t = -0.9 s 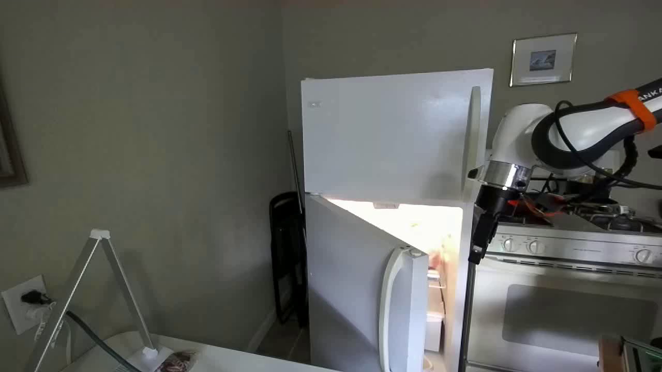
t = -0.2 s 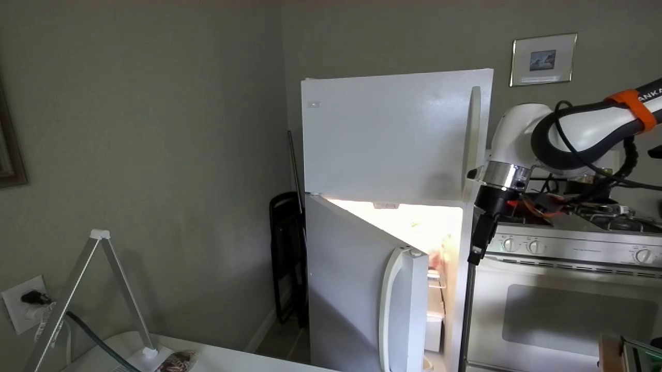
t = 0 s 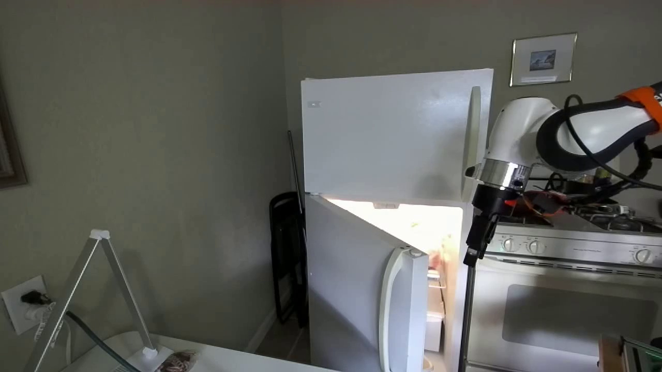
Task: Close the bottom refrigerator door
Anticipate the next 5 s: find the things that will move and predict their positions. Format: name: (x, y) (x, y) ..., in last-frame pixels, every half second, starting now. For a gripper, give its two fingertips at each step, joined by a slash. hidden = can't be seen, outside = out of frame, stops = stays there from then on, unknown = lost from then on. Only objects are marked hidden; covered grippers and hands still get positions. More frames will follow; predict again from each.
white refrigerator door: (365, 293) (365, 293) (365, 293) (365, 293) (365, 293) (365, 293) (366, 293) (371, 292) (379, 290) (387, 287) (389, 284)
gripper: (477, 256)/(470, 264) (466, 254)/(445, 266) (440, 256)/(429, 262) (428, 260)/(428, 260) (419, 265)/(419, 265) (408, 269)/(408, 269) (404, 270)/(404, 270) (415, 264)/(415, 264) (444, 245)/(444, 245) (453, 227)/(453, 227) (455, 226)/(455, 226)

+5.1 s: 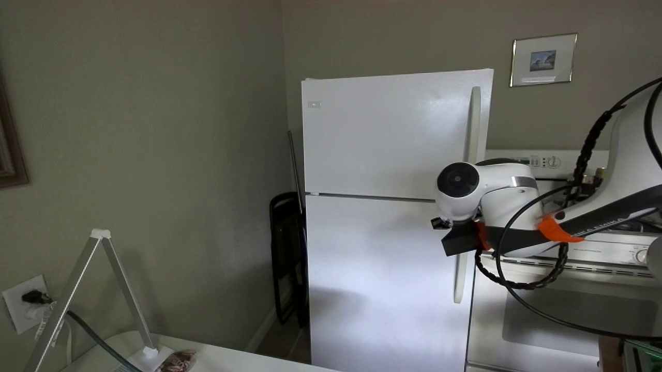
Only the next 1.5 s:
gripper: (456, 225)/(456, 225) (459, 211)/(459, 211) (448, 217)/(447, 217) (441, 220)/(441, 220)

